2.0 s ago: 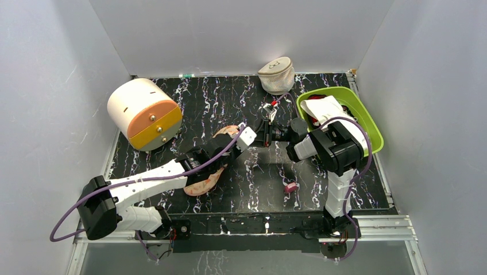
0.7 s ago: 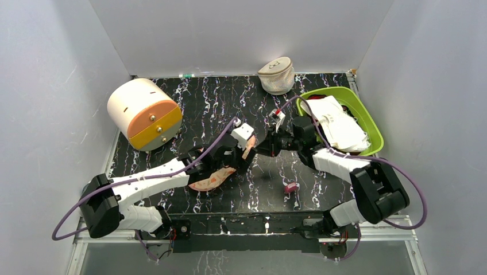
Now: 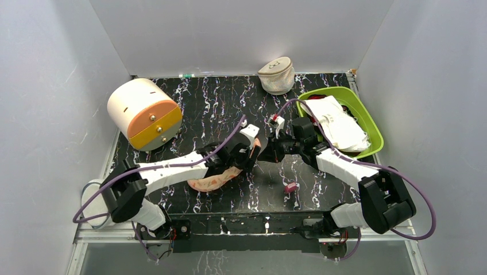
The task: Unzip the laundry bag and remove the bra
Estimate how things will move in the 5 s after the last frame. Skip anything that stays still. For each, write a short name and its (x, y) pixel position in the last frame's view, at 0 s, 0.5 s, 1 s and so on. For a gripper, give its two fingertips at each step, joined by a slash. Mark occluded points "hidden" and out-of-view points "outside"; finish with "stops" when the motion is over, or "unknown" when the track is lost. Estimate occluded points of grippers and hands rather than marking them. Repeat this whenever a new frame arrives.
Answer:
pink patterned laundry bag: (224, 168) (224, 168) (222, 165) (223, 164) (221, 167) (218, 167) (220, 153) stops
robot's left gripper: (243, 155)/(254, 162) (248, 156)/(250, 158) (243, 158)/(244, 159) (234, 161)/(246, 169) (244, 153)/(255, 160) (246, 156)/(248, 158) (246, 156)/(247, 157) (235, 170)/(237, 171) (229, 168)/(243, 176) (241, 168)/(244, 171) (238, 169)/(239, 169)
robot's right gripper: (257, 158)/(257, 158) (257, 157)/(257, 157) (260, 149)/(260, 149) (259, 150)/(259, 150) (254, 154)/(254, 154) (255, 154)/(255, 154) (262, 148)/(262, 148) (258, 162)/(258, 162) (251, 166)/(251, 166) stops

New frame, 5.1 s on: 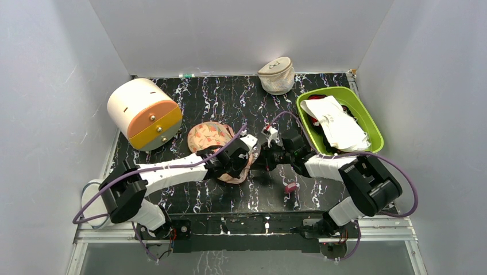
pink patterned laundry bag: (221, 150) (218, 152) (222, 151) (230, 151) (231, 153) (232, 153) (230, 152) (229, 153) (228, 152) (225, 153) (221, 157)
robot's left gripper: (240, 169)/(240, 169) (235, 171)/(235, 171) (233, 173)/(235, 175) (237, 166)/(248, 174) (239, 171)/(242, 173) (236, 170)/(236, 170) (232, 171)/(232, 171) (227, 172)/(227, 172) (221, 176)/(221, 177) (215, 167)/(232, 174) (229, 164)/(241, 172)
robot's right gripper: (251, 167)/(251, 167) (252, 155)/(252, 155) (254, 159)/(254, 159) (251, 170)/(251, 170) (249, 171)/(249, 171) (250, 165)/(250, 165) (251, 154)/(251, 154) (253, 146)/(253, 146) (255, 149)/(255, 149) (250, 162)/(250, 162) (246, 164)/(246, 164)

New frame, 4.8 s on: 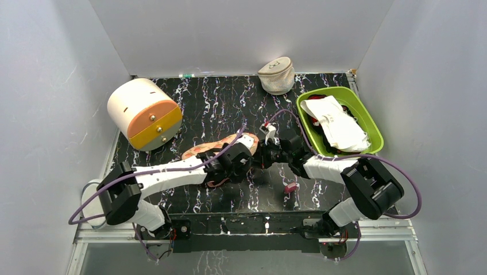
pink patterned laundry bag: (221, 157) (221, 159) (220, 160) (220, 163) (218, 163) (216, 162) (213, 162) (215, 165) (217, 167) (219, 166) (235, 161)
robot's left gripper: (229, 164)/(241, 172) (236, 165)/(237, 165) (228, 168)/(228, 168) (224, 167)/(231, 171) (237, 158)/(251, 168) (241, 162)/(247, 166) (235, 161)/(236, 162) (232, 157)/(233, 158) (235, 160)/(235, 161) (258, 149)/(258, 150) (245, 139)/(263, 148)
robot's right gripper: (245, 164)/(245, 164) (246, 164)/(246, 164) (258, 155)/(258, 155) (263, 154)/(263, 154) (256, 157)/(256, 157) (254, 157)/(254, 157) (256, 155)/(256, 155) (254, 152)/(254, 152) (261, 149)/(265, 148) (285, 126)/(299, 122) (306, 120)/(327, 116)

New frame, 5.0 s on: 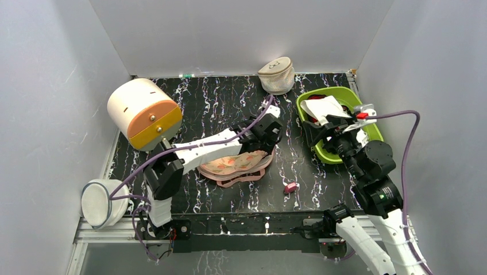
pink patterned laundry bag: (235, 161) (235, 157) (234, 156) (234, 155) (235, 154) (237, 153) (234, 143) stops
robot's left gripper: (254, 138)/(268, 144) (226, 153)/(239, 169) (231, 157)/(237, 171) (231, 160)/(233, 166) (238, 158)/(238, 158) (235, 132)/(235, 132) (213, 108)/(227, 117) (197, 84)/(222, 90) (191, 106)/(214, 114) stops
robot's right gripper: (304, 121)/(324, 116) (301, 119)/(322, 114) (301, 120)/(322, 116) (301, 120)/(322, 116) (300, 121)/(321, 117) (299, 122)/(319, 117) (295, 125)/(315, 120) (278, 137)/(293, 137) (267, 146)/(276, 152) (268, 146)/(273, 148) (263, 147)/(266, 149)

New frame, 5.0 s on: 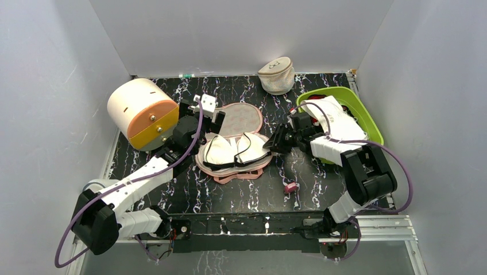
white bra with black straps: (237, 151) (237, 151) (241, 138) (251, 108) (291, 65) (334, 61) (347, 57) (353, 59) (352, 75) (342, 93) (337, 106)
robot's left gripper: (193, 104)/(216, 112) (194, 104)/(217, 112) (195, 105)/(218, 113) (190, 103)/(213, 110) (183, 101)/(208, 106) (184, 101)/(208, 107) (186, 102)/(210, 108) stops
robot's right gripper: (264, 147)/(268, 148) (261, 148)/(262, 149) (262, 141)/(262, 141) (269, 117)/(269, 117) (299, 66)/(299, 66) (339, 27)/(339, 27) (370, 15)/(370, 15) (404, 21)/(404, 21) (394, 45)/(394, 45) (374, 86)/(374, 86) (350, 115)/(350, 115)

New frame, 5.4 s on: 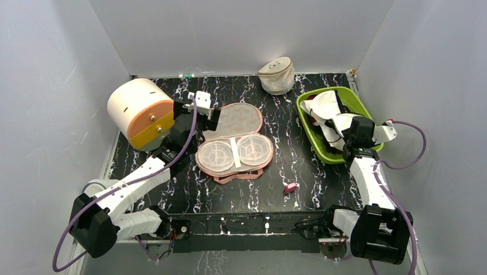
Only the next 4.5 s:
robot's left gripper: (187, 103)/(211, 109) (187, 103)/(211, 109) (187, 103)/(211, 108) (186, 102)/(211, 108) (187, 103)/(212, 109) (188, 103)/(212, 109) (188, 104)/(212, 109) (190, 105)/(213, 111) (202, 106)/(224, 116) (215, 104)/(233, 115)
robot's right gripper: (351, 132)/(355, 139) (357, 117)/(366, 133) (273, 103)/(290, 103) (248, 107)/(260, 103) (246, 108)/(252, 104) (238, 107)/(245, 102) (242, 103)/(242, 103) (242, 97)/(242, 97) (246, 98)/(246, 98) (251, 117)/(251, 117)

